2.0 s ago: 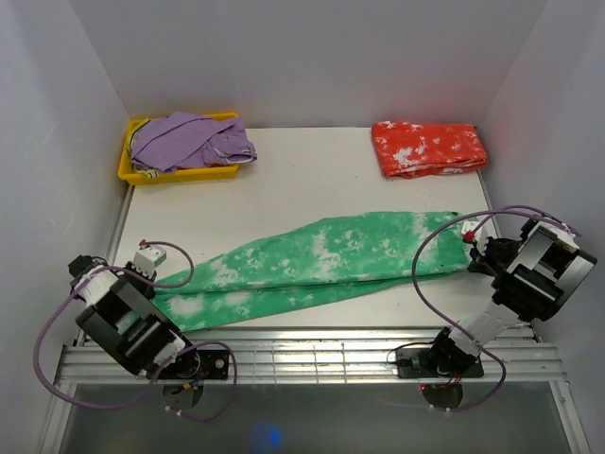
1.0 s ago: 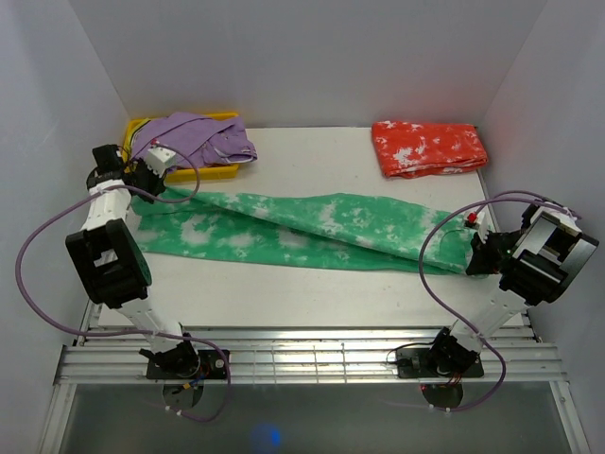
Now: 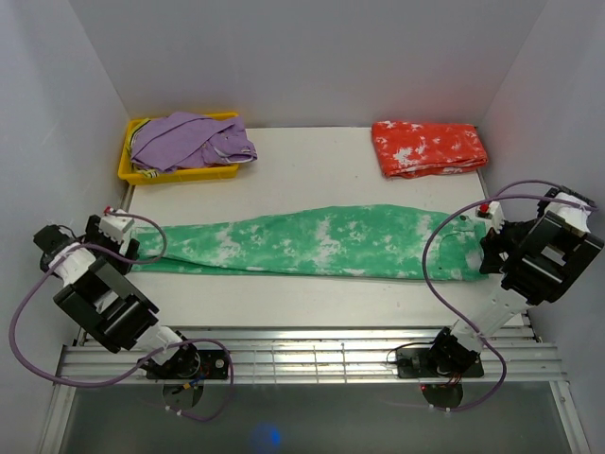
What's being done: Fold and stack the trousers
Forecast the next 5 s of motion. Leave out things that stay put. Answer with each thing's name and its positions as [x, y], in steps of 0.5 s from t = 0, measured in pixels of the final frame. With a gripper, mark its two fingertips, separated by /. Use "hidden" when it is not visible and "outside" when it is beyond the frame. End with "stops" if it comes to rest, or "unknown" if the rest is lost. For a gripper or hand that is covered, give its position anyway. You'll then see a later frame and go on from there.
green tie-dye trousers: [331, 244] [331, 244] [334, 245] [352, 252] [355, 252] [361, 253] [360, 252] [355, 252] stops
robot's left gripper: [113, 237]/[138, 254] [101, 227]/[124, 233] [144, 263]/[152, 264] [153, 251]/[172, 264] [146, 216]/[165, 219] [158, 234]/[172, 235] [167, 239]/[169, 239] [162, 220]/[162, 220] [145, 223]/[159, 225] [171, 247]/[178, 258] [175, 256]/[181, 270]
robot's right gripper: [480, 272]/[488, 255] [469, 247]/[478, 234] [449, 258]/[457, 249] [483, 269]/[495, 260] [453, 241]/[463, 227] [378, 256]/[380, 239] [378, 273]/[380, 259] [379, 271]/[380, 259] [379, 272]/[380, 257] [381, 283]/[381, 268] [386, 290]/[385, 278]

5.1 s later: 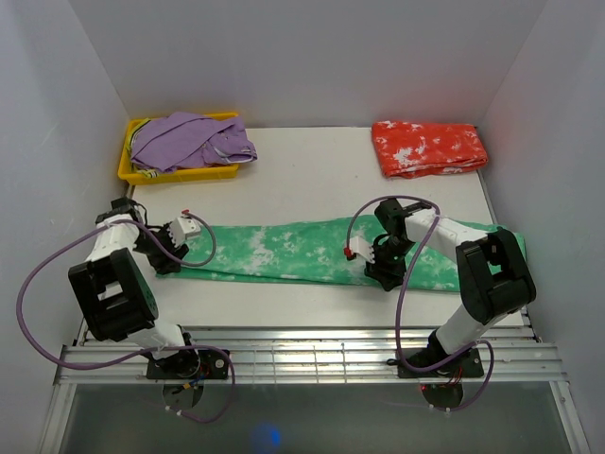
green tie-dye trousers: [354, 252] [354, 252] [354, 252] [353, 253] [330, 253] [327, 253] [327, 253] [327, 252] [327, 252] [331, 245] [329, 246]
robot's left gripper: [175, 256]/[181, 270] [175, 259]/[176, 259] [174, 258]/[174, 258] [181, 280]/[183, 284] [144, 265]/[154, 280] [169, 209]/[183, 236] [200, 231]/[217, 250] [203, 237]/[219, 254] [204, 237]/[220, 254] stops
robot's right gripper: [386, 290]/[385, 278] [385, 278]/[385, 278] [387, 270]/[387, 270] [387, 276]/[387, 270] [395, 263]/[400, 243] [462, 248]/[477, 245] [465, 276]/[485, 279] [462, 276]/[489, 281] [474, 269]/[475, 269] [477, 252]/[482, 254] [466, 269]/[485, 275]

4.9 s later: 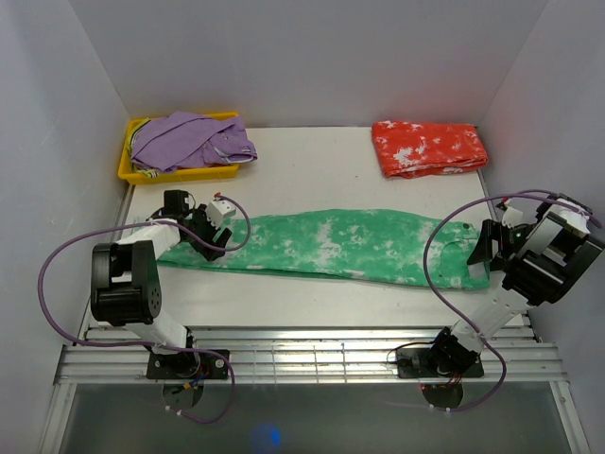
green tie-dye trousers: [329, 246] [329, 246] [331, 238] [331, 238] [324, 258] [323, 261] [323, 261] [323, 261] [324, 262] [325, 272] [326, 272]
robot's left gripper: [209, 237]/[224, 253] [209, 237]/[224, 253] [211, 236]/[225, 251] [211, 234]/[226, 251] [212, 260]/[222, 284] [281, 187]/[292, 205] [327, 217]/[336, 228] [336, 225]/[341, 231] [338, 235]/[338, 235] [346, 259]/[346, 259] [346, 252]/[346, 252]
robot's right gripper: [468, 263]/[485, 269] [475, 267]/[475, 267] [482, 235]/[482, 235] [474, 253]/[474, 253] [470, 271]/[483, 268] [437, 208]/[451, 199] [378, 209]/[387, 199] [374, 219]/[374, 219] [376, 225]/[377, 224] [381, 211]/[390, 200] [365, 231]/[368, 222]

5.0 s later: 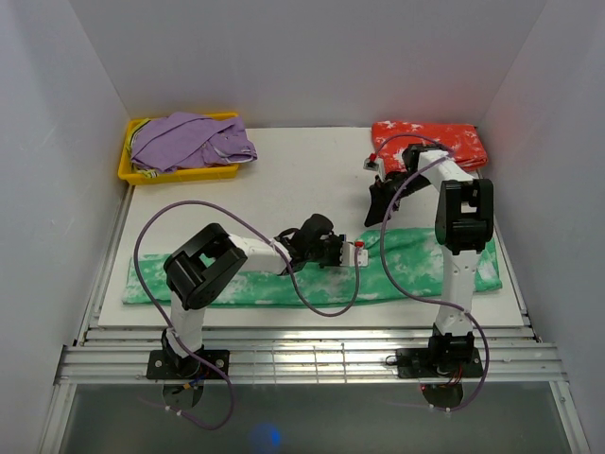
green tie-dye trousers: [326, 272] [326, 272] [326, 268] [325, 264] [323, 262] [322, 259] [321, 258] [318, 257] [326, 247] [323, 241] [323, 240]
robot's left gripper: [346, 253]/[346, 253] [345, 252]/[345, 252] [333, 231]/[335, 251] [364, 267]/[364, 271] [360, 307]/[360, 307] [355, 317]/[355, 317] [303, 234]/[310, 244] [219, 262]/[232, 265] [222, 235]/[234, 237] [199, 219]/[217, 222] [127, 227]/[148, 220]
robot's right gripper: [365, 225]/[370, 216] [367, 240]/[368, 236] [366, 225]/[366, 225] [365, 224]/[365, 224] [362, 215]/[362, 215] [356, 210]/[361, 208] [398, 183]/[415, 173] [422, 255]/[438, 243] [426, 254]/[444, 246] [433, 222]/[442, 217] [433, 243]/[440, 240]

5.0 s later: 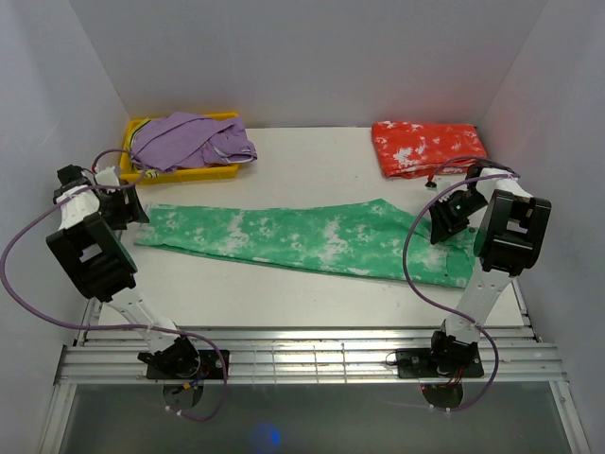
green tie-dye trousers: [323, 240] [323, 240] [323, 239] [312, 234] [324, 235] [336, 237] [348, 237] [352, 238] stops
robot's left gripper: [128, 226]/[149, 220] [136, 229]/[149, 226] [146, 224]/[146, 224] [126, 185]/[126, 185] [176, 190]/[176, 190] [261, 197]/[261, 197] [310, 215]/[310, 215] [322, 233]/[322, 233] [334, 220]/[355, 226] [322, 223]/[338, 232] [329, 247]/[339, 253]
robot's right gripper: [432, 243]/[440, 240] [433, 243]/[440, 240] [432, 237]/[440, 233] [442, 206]/[463, 197] [465, 223]/[488, 218] [483, 247]/[508, 246] [475, 263]/[499, 264] [473, 263]/[497, 264] [473, 260]/[497, 261] [472, 239]/[494, 241] [462, 244]/[479, 249]

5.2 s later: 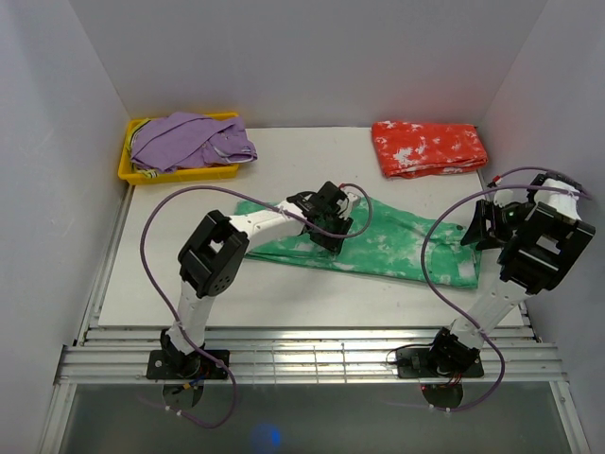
green tie-dye trousers: [355, 238] [352, 237] [341, 233] [341, 233] [340, 231] [328, 228] [309, 222] [321, 222] [330, 224] [340, 226] [341, 227]
robot's left gripper: [330, 247]/[341, 253] [299, 207]/[318, 212] [203, 239]/[222, 231] [222, 251]/[228, 241] [227, 241]/[228, 232] [214, 233]/[214, 233] [215, 201]/[215, 201] [275, 200]/[275, 200] [339, 213]/[339, 213] [367, 229]/[367, 229] [382, 234]/[382, 234]
robot's right gripper: [461, 243]/[475, 248] [455, 240]/[455, 240] [440, 226]/[440, 226] [438, 223]/[440, 224] [438, 225]/[440, 225] [427, 219]/[443, 223] [434, 228]/[448, 236] [404, 234]/[408, 237] [399, 236]/[399, 236] [397, 237]/[397, 237] [394, 238]/[394, 238]

